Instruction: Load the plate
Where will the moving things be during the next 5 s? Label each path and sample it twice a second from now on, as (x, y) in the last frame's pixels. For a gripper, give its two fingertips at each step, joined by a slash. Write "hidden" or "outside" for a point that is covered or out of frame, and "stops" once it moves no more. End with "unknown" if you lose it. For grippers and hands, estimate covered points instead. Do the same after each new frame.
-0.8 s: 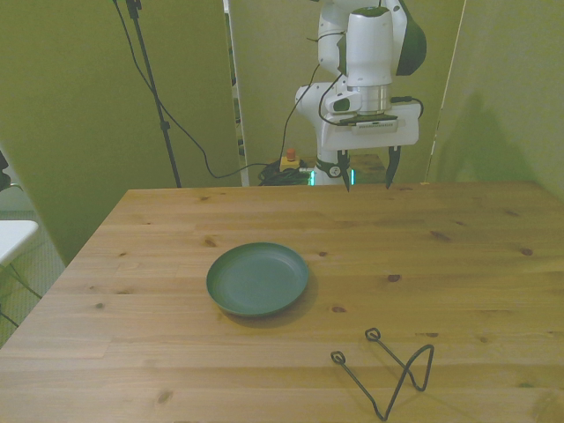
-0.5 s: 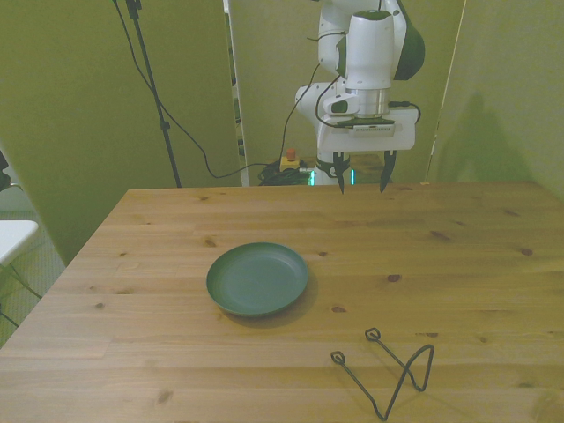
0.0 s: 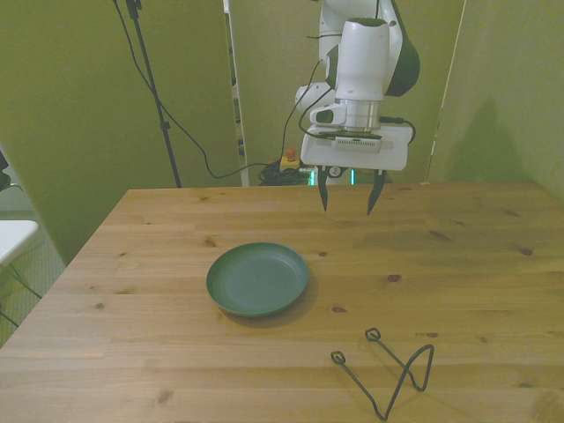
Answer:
green plate: (257, 279) (257, 279) (257, 279) (257, 279) (257, 279) (260, 276) (264, 271) (270, 269) (282, 269) (301, 260) (324, 243)
robot gripper: (325, 211)/(368, 215) (310, 231)/(353, 238) (296, 251)/(340, 261) (290, 270)/(334, 282) (291, 274)/(330, 286) (298, 278)/(322, 285) (306, 280)/(314, 282) (312, 279)/(316, 281) (324, 276)/(328, 278) (343, 255)/(348, 257) (366, 224)/(371, 226)

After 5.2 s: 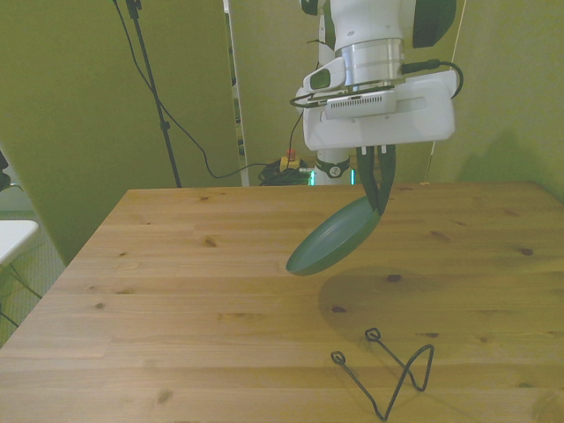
green plate: (333, 236) (343, 240) (367, 237) (406, 284) (394, 308) (390, 311) (385, 317) (379, 326) (373, 335) (373, 339) (376, 339)
black wire plate stand: (388, 374) (388, 374) (388, 374) (388, 374) (388, 374) (388, 374) (386, 373) (383, 372) (380, 371) stops
robot gripper: (375, 211)/(381, 214) (388, 204)/(394, 207) (419, 189)/(425, 194) (466, 232)/(474, 236) (452, 253)/(460, 257) (447, 257)/(454, 262) (440, 264)/(448, 268) (432, 274)/(440, 278) (424, 284)/(432, 288) (420, 276)/(441, 272) (418, 256)/(462, 240)

